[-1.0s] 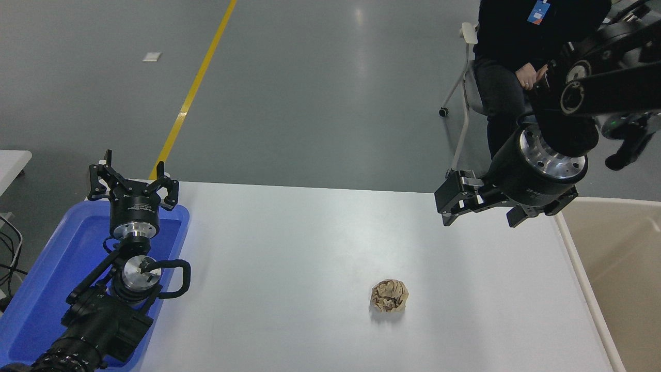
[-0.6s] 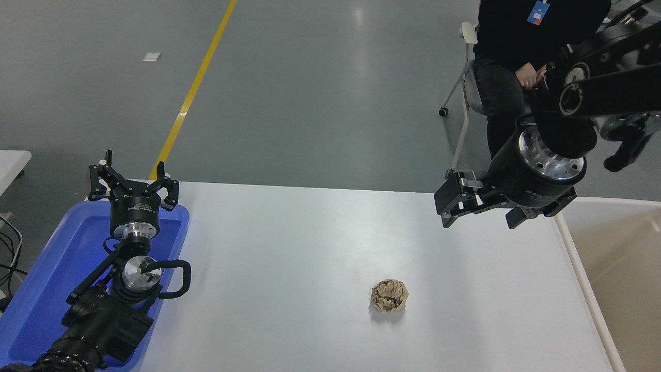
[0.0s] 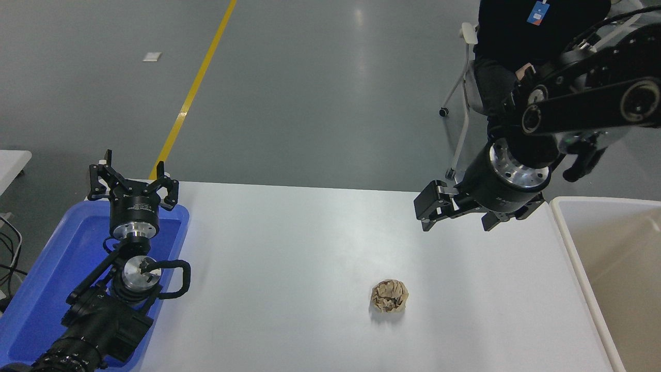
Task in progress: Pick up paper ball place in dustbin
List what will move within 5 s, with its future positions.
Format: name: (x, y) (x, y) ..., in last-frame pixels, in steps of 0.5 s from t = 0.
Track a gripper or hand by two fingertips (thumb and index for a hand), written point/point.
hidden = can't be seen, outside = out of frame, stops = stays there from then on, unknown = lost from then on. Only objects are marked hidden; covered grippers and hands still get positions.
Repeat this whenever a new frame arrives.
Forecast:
crumpled brown paper ball: (389, 296) (389, 296) (389, 296) (389, 296) (389, 296) (389, 296) (380, 296) (370, 298) (366, 291) (399, 243) (459, 176)
human hand on the left: (531, 72)/(525, 82) (535, 75)/(531, 88) (535, 75)/(531, 89) (535, 75)/(531, 88) (535, 75)/(531, 88) (535, 75)/(531, 89) (535, 75)/(531, 89) (535, 75)/(531, 89) (535, 75)/(531, 89) (530, 79)/(524, 92) (512, 89)/(500, 102)
robot's right gripper: (425, 225)/(480, 225) (390, 244)/(437, 244) (377, 257)/(419, 262) (379, 270)/(418, 278) (383, 284)/(421, 293) (379, 285)/(415, 295) (382, 290)/(393, 293) (382, 296)/(382, 296) (371, 294)/(371, 294) (412, 233)/(412, 233) (473, 163)/(473, 163)

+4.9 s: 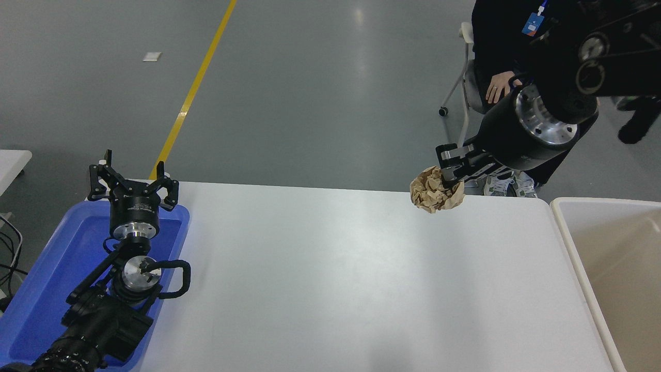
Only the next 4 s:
crumpled brown paper ball: (437, 190) (550, 118) (633, 103) (642, 180) (625, 226) (641, 274) hidden hidden hidden
human hand on the left: (509, 87)/(497, 101) (522, 96)/(512, 106) (530, 103)/(524, 113) (526, 99)/(521, 113) (514, 88)/(507, 99) (533, 102)/(530, 116) (546, 120)/(543, 134) (534, 106)/(530, 119) (535, 109)/(531, 120)
human hand on the right: outside outside (566, 115)/(571, 126) (557, 116)/(561, 127) (540, 100)/(543, 112) (555, 118)/(561, 129) (575, 128)/(581, 140) (561, 112)/(565, 123) (568, 116)/(582, 126)
robot's right gripper: (453, 179)/(453, 179) (593, 83)/(593, 83) outside (656, 194)/(656, 194) (639, 243)/(639, 243) (656, 272)/(657, 314) (660, 260)/(655, 301) (618, 179)/(608, 218) (538, 135)/(516, 171)

